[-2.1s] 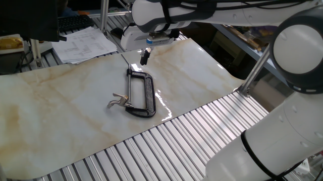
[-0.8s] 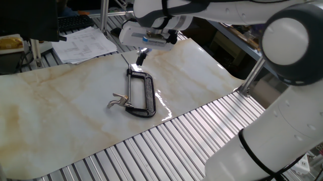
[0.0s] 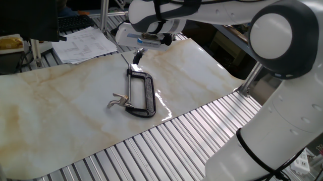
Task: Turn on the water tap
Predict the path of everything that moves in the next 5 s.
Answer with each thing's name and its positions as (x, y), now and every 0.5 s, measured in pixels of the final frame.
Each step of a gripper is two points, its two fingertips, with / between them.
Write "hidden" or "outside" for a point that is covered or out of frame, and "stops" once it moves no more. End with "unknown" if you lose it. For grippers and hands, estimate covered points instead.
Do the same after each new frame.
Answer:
gripper: (135, 64)/(135, 64) (135, 64)/(135, 64) (135, 64)/(135, 64) (130, 66)/(130, 66) (125, 70)/(125, 70) (120, 76)/(120, 76) (118, 83)/(118, 83) (118, 84)/(118, 84) (118, 85)/(118, 85) (119, 88)/(119, 88) (117, 90)/(117, 90)

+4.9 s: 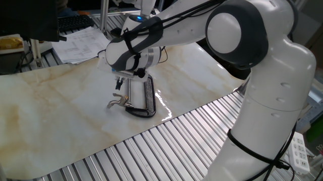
metal tap lever handle: (119, 96) (119, 96) (120, 97) (122, 99) (123, 100) (125, 101) stops
gripper: (118, 89)/(118, 89) (117, 91)/(117, 91) (117, 94)/(117, 94) (118, 97)/(118, 97) (118, 99)/(118, 99) (120, 104)/(120, 104) (122, 107)/(122, 107) (122, 108)/(122, 108) (120, 106)/(120, 106) (126, 98)/(126, 98) (133, 90)/(133, 90)

